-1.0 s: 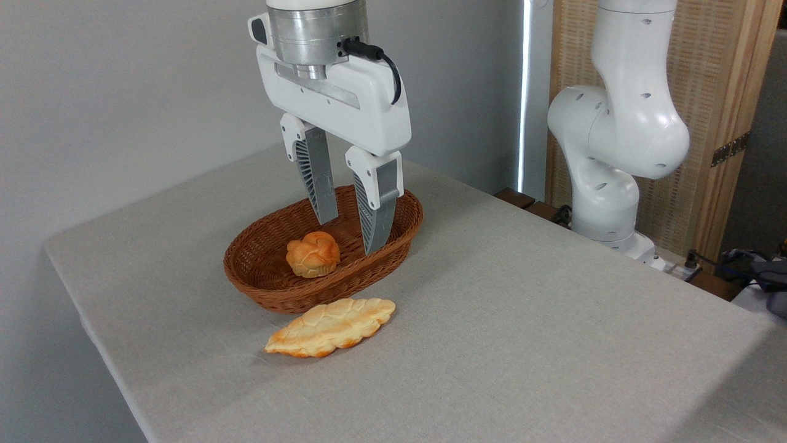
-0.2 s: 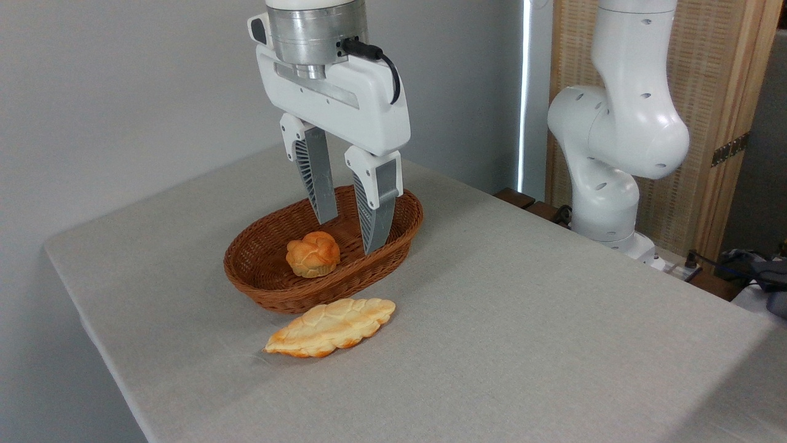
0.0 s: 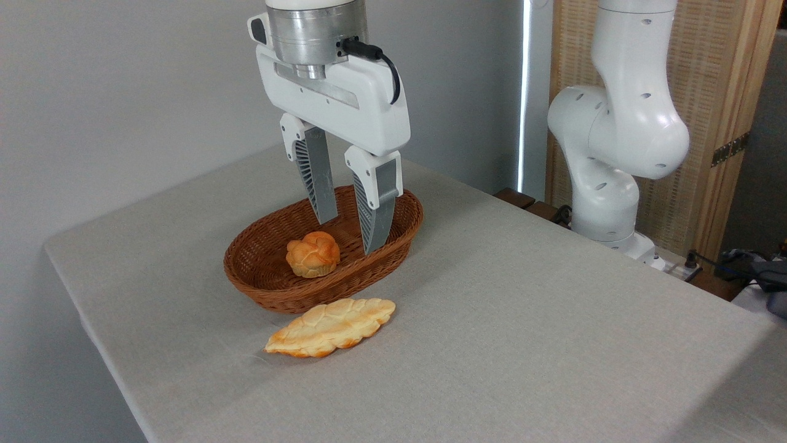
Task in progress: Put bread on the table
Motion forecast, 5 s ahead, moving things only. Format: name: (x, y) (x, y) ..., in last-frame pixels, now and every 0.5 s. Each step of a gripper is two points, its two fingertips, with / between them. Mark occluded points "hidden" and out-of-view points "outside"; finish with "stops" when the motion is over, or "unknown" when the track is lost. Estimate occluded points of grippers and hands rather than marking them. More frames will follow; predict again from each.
robot gripper: (327, 221)/(370, 253) (327, 221)/(370, 253) (327, 221)/(369, 252) (325, 219)/(368, 250) (324, 217)/(366, 247) (319, 218)/(358, 247) (312, 221)/(347, 247) (301, 245)/(330, 267) (301, 253)/(328, 273) stops

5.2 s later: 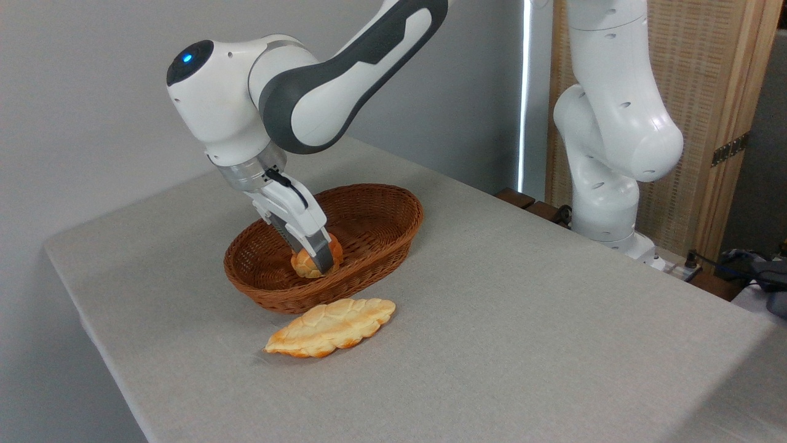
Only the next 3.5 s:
round orange bread roll: (317, 255) (317, 255) (315, 253) (315, 236) (319, 234) (328, 236) (357, 258) (391, 325)
robot gripper: (306, 257)/(325, 271) (309, 258)/(320, 268) (305, 255)/(315, 265) (305, 234)/(318, 244) (308, 231)/(322, 241) (313, 230)/(334, 241) (334, 237)/(361, 252) (344, 238)/(387, 260)

